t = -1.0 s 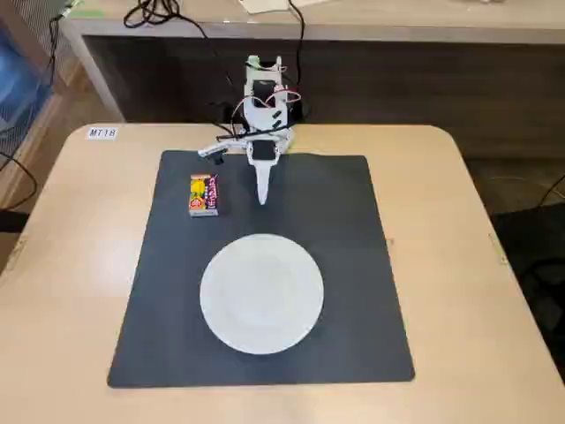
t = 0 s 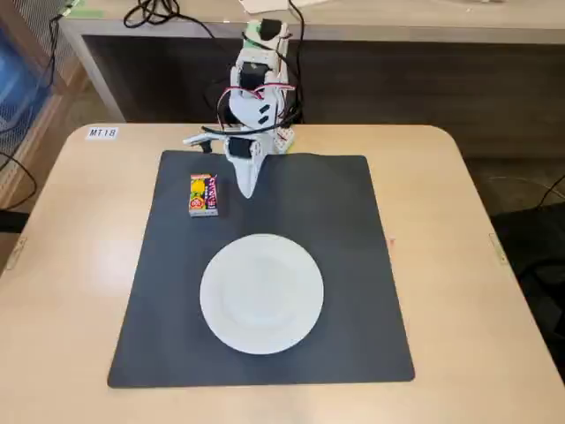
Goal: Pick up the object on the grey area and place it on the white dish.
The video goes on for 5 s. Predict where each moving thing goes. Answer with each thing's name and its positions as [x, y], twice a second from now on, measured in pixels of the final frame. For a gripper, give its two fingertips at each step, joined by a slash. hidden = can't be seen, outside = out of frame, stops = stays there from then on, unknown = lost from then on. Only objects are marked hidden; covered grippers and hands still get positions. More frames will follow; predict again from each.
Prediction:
colorful candy box: [203, 195] [203, 195] [203, 195] [203, 195] [203, 195] [204, 195] [204, 195] [207, 197] [207, 204] [218, 223] [238, 255]
white robot gripper: [248, 198]/[247, 195] [222, 178]/[219, 176] [221, 167]/[217, 164] [217, 169]/[177, 169] [222, 175]/[176, 177] [222, 181]/[183, 183] [220, 186]/[189, 187] [222, 189]/[194, 191] [222, 195]/[194, 198] [231, 214]/[203, 219] [251, 245]/[223, 252]

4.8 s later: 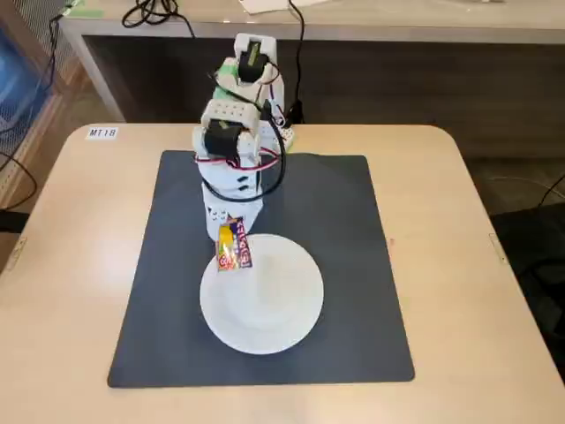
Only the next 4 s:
colorful candy box: [233, 245] [246, 270] [248, 274] stops
white robot gripper: [245, 235]/[217, 242] [260, 260]/[231, 267] [262, 265]/[230, 272] [264, 263]/[228, 270] [266, 219]/[247, 221] [268, 168]/[268, 165] [265, 185]/[265, 182] [263, 203]/[263, 201] [262, 204]/[262, 201]

